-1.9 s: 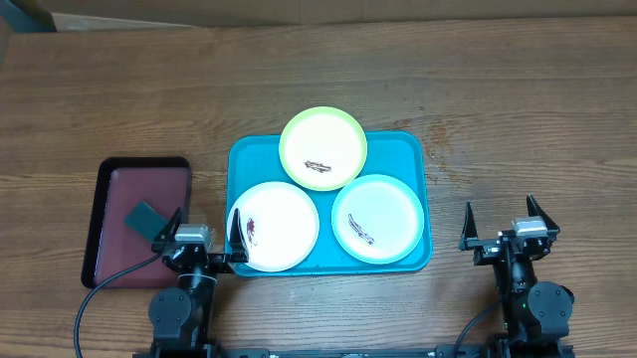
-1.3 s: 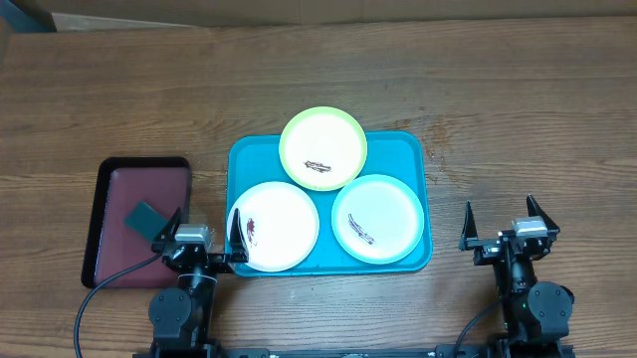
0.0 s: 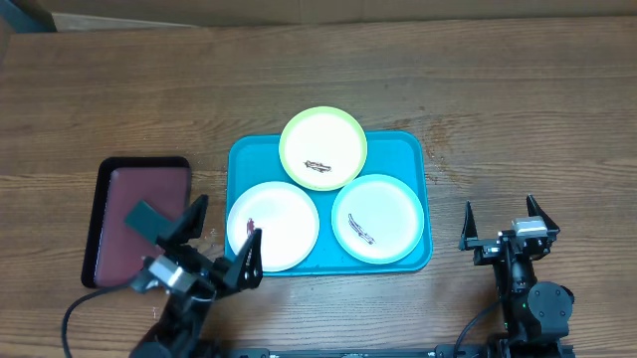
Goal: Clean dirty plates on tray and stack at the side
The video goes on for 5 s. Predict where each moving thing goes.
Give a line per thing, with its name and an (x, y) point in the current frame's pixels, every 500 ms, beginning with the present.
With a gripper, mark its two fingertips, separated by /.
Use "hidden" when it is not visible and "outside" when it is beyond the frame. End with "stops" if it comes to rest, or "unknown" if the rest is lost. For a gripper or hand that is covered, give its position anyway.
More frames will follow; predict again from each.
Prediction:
green and pink sponge: (146, 221) hidden hidden (151, 225) (154, 227) (155, 228) (156, 228) (157, 229) hidden (157, 223) (157, 226)
robot's left gripper: (205, 194)/(255, 224) (160, 208)/(218, 203) (161, 191)/(216, 177) (125, 199)/(167, 164) (136, 233)/(168, 197) (129, 232)/(157, 199) (146, 226)/(153, 217) (142, 246)/(171, 209) (172, 233)/(173, 231) (138, 241)/(167, 205) (149, 225)/(150, 223)

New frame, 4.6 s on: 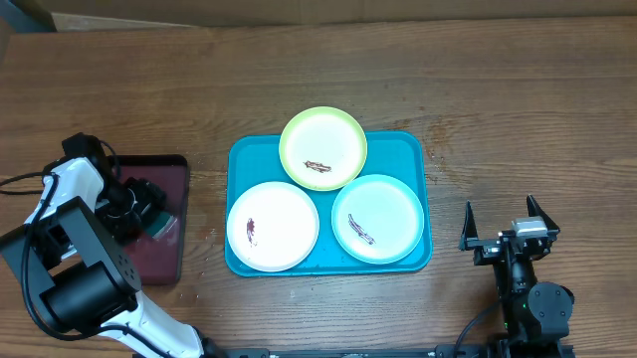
green and pink sponge: (157, 223) (157, 227) (132, 197) (110, 169) (108, 169) (108, 176) (91, 167) (88, 165) (103, 176) (121, 192) (136, 204)
robot's left gripper: (136, 238)/(162, 207) (151, 229)/(152, 229) (114, 179)/(115, 178) (132, 183)/(133, 183) (122, 168)/(122, 168) (115, 178)/(115, 178) (97, 163)/(97, 162) (95, 160)/(95, 160) (112, 203)/(112, 203) (92, 185)/(92, 184) (106, 184)/(106, 184)

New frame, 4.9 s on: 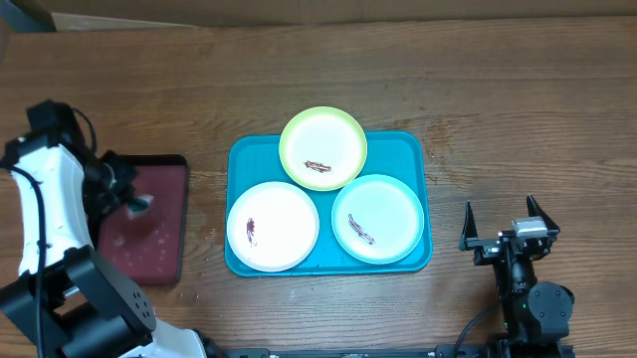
green and pink sponge: (136, 204) hidden hidden (125, 208) (128, 216) (135, 200) (190, 196) (269, 223) (274, 228) (271, 224) (267, 221)
robot's left gripper: (125, 198)/(125, 197) (93, 174)/(93, 173) (63, 154)/(63, 154) (116, 203)/(116, 203) (94, 179)/(94, 179) (86, 163)/(86, 163) (198, 183)/(199, 182) (271, 216)/(272, 215) (273, 227)/(283, 225) (238, 192)/(289, 187) (178, 199)/(223, 174)
robot's right gripper: (468, 203)/(526, 197) (468, 203)/(526, 197) (468, 203)/(526, 197) (468, 203)/(526, 197) (468, 203)/(526, 197) (468, 203)/(526, 197) (468, 203)/(526, 197) (468, 203)/(526, 197) (468, 203)/(526, 197) (469, 202)/(527, 197) (413, 290)/(451, 232)

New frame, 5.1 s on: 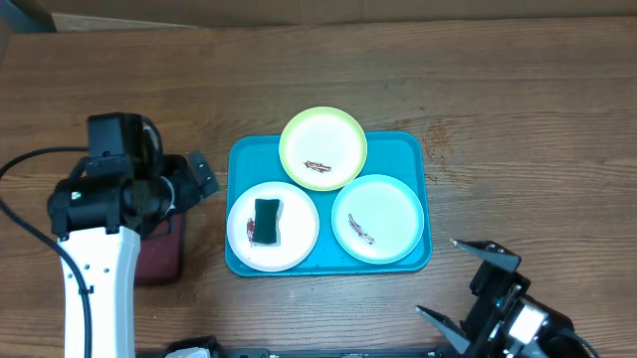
green and pink sponge: (267, 221) (267, 221) (267, 221) (267, 221) (267, 221) (267, 221) (267, 221) (267, 221) (266, 222) (268, 225) (276, 231)
robot's left gripper: (166, 208)/(213, 179) (159, 223)/(206, 192) (162, 225)/(209, 194) (162, 224)/(208, 193) (162, 224)/(208, 193) (162, 226)/(210, 196) (171, 219)/(208, 196) (219, 225)/(251, 210) (253, 226)/(284, 216) (267, 220)/(268, 220) (278, 220)/(278, 220)
robot's right gripper: (418, 300)/(456, 239) (438, 249)/(476, 191) (423, 185)/(442, 161) (323, 189)/(349, 182) (308, 201)/(329, 194) (308, 209)/(323, 205) (313, 211)/(320, 209) stops

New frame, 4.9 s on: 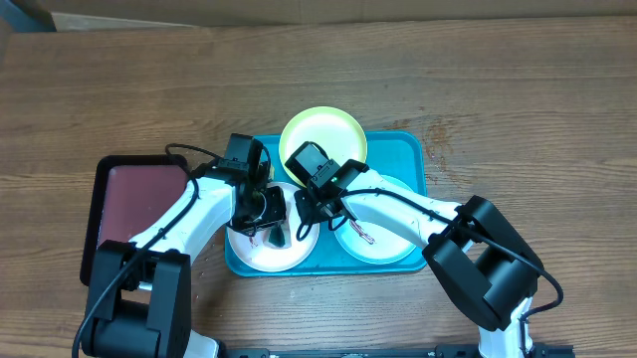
green and pink sponge: (278, 231) (270, 230) (236, 237) (248, 218) (239, 233) (222, 243) (170, 227) (140, 222) (142, 228) stops
white plate: (273, 226) (269, 224) (266, 224) (268, 223) (267, 225) (267, 222) (267, 196) (266, 169) (268, 152) (280, 151) (368, 147)
robot's left gripper: (278, 221)/(278, 221) (260, 220)/(260, 220) (222, 228)/(222, 228) (263, 202)/(263, 202) (268, 222)/(268, 222) (215, 221)/(215, 221) (165, 184)/(165, 184) (118, 214)/(118, 214) (127, 218)/(127, 218) stops
robot's right gripper: (314, 210)/(315, 209) (313, 211)/(315, 210) (311, 213)/(312, 212) (313, 212)/(315, 211) (313, 212)/(315, 211) (314, 214)/(314, 214) (321, 181)/(321, 181) (316, 148)/(317, 148) (306, 139)/(306, 139) (329, 147)/(329, 147) (439, 131)/(439, 131)

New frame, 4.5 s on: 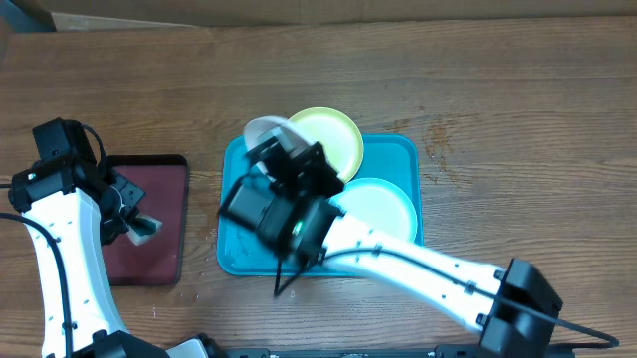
green and pink sponge: (142, 228) (144, 226) (146, 225) (148, 223) (150, 221) (150, 220) stops
white plate: (280, 151) (368, 147) (457, 144) (488, 152) (485, 159) stops
yellow-green plate: (320, 149) (320, 149) (320, 149) (320, 149) (320, 149) (320, 149) (313, 150) (286, 162) (286, 162) (286, 162) (289, 178)
robot's left gripper: (128, 218)/(128, 218) (128, 218)/(128, 218) (130, 215)/(130, 215) (134, 213)/(135, 213) (137, 210)/(137, 210) (137, 210)/(137, 210) (136, 208)/(136, 208) stops
robot's right gripper: (329, 147)/(329, 147) (439, 131)/(439, 131) (542, 161)/(542, 161) (522, 164)/(535, 174) (421, 130)/(442, 136) (358, 127)/(383, 127) (350, 148)/(355, 148) (318, 179)/(324, 180) (307, 131)/(333, 118) (307, 141)/(324, 129) (321, 153)/(325, 150)

